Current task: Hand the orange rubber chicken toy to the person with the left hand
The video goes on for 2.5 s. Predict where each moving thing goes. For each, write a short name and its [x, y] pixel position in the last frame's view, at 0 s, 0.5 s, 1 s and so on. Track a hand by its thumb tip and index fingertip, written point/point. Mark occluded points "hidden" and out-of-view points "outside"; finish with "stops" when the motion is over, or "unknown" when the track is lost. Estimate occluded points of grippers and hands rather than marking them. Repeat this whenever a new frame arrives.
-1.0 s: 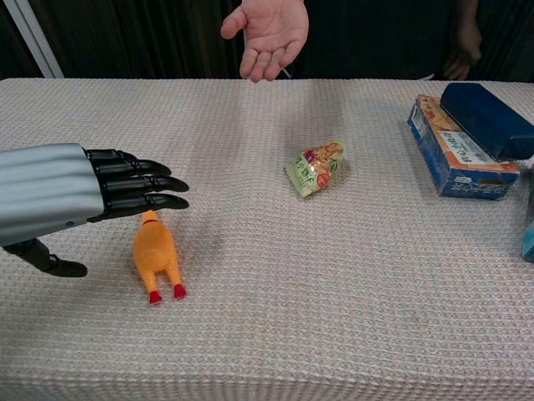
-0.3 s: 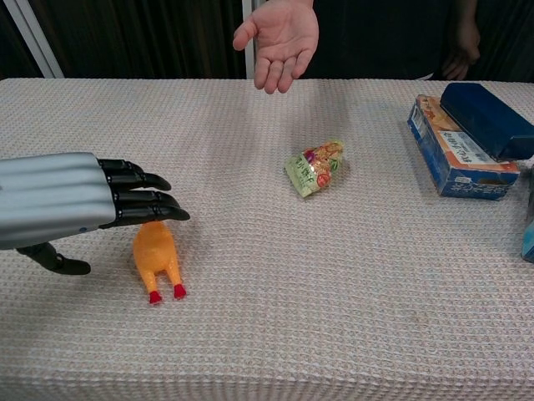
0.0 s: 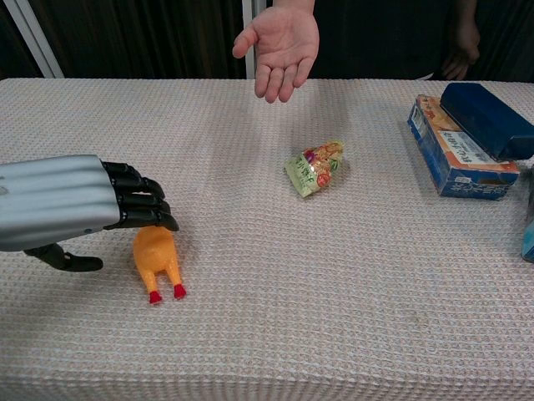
orange rubber chicken toy: [155, 249] [147, 250] [144, 211] [192, 23] [235, 41] [249, 49]
five-fingered robot hand: [102, 264]/[177, 229] [131, 263]/[175, 245] [135, 229]/[164, 208] [189, 43]/[202, 10] [232, 58]/[240, 26] [195, 52]/[210, 0]
human hand on the left: [235, 56]/[259, 96] [234, 72]/[259, 113] [229, 71]/[255, 113] [212, 68]/[239, 108] [212, 58]/[226, 79] [205, 67]/[234, 74]

